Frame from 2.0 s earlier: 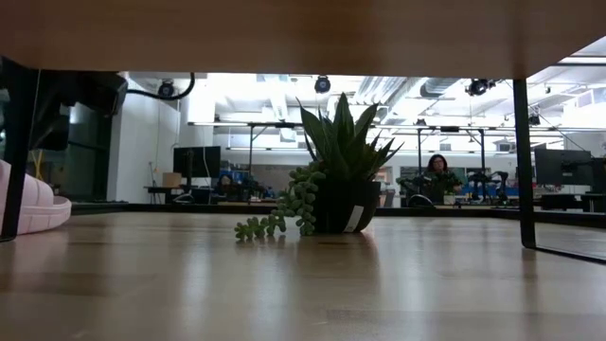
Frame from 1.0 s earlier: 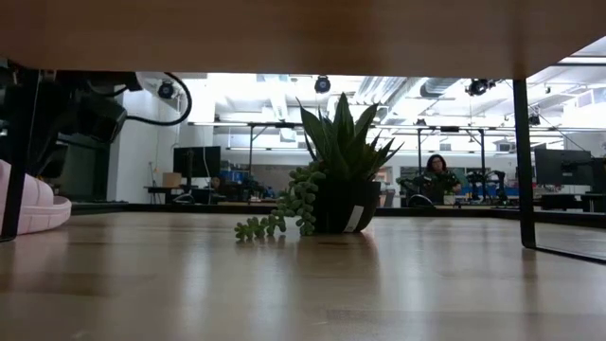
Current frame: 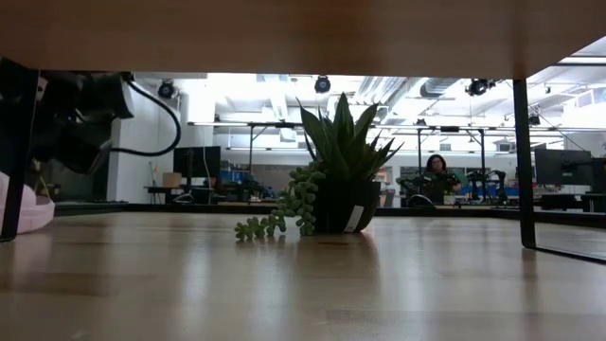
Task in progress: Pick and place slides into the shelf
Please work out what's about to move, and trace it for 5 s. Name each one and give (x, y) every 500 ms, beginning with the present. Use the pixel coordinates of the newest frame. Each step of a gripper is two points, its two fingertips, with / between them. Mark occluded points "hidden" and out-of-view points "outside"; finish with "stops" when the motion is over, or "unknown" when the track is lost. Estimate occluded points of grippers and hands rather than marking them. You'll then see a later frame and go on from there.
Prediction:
pink slide sandal: (4, 202) (7, 200) (8, 198) (23, 185) (34, 178) (89, 140) (138, 83) hidden hidden hidden hidden
wooden shelf with black metal legs: (290, 47) (290, 47) (290, 47) (300, 49) stops
left gripper: (14, 192)/(0, 178) (12, 188)/(0, 177) (10, 183)/(0, 173) (29, 165)/(18, 156) (45, 152)/(34, 142) (86, 87)/(75, 79) outside outside outside outside outside

